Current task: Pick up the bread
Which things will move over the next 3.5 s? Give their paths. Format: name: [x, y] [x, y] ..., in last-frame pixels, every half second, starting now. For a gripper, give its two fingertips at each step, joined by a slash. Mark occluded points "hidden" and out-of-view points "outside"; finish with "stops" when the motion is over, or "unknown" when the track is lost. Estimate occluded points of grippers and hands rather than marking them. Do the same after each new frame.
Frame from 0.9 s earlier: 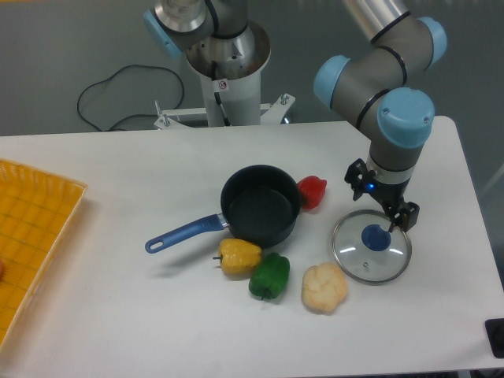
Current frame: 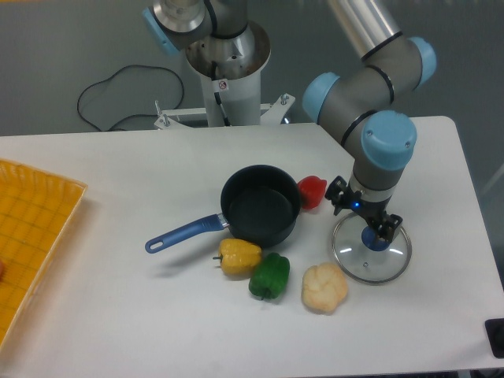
round pale bread: [324, 287] [324, 287] [324, 287] [324, 287] [323, 287] [322, 287] [329, 284] [338, 262]
gripper: [380, 235]/[344, 211] [375, 244]/[335, 227] [368, 276]/[329, 259] [360, 273]/[322, 256] [353, 272]/[324, 258] [339, 266]/[338, 265] [348, 264]/[348, 264] [358, 240]/[358, 240]

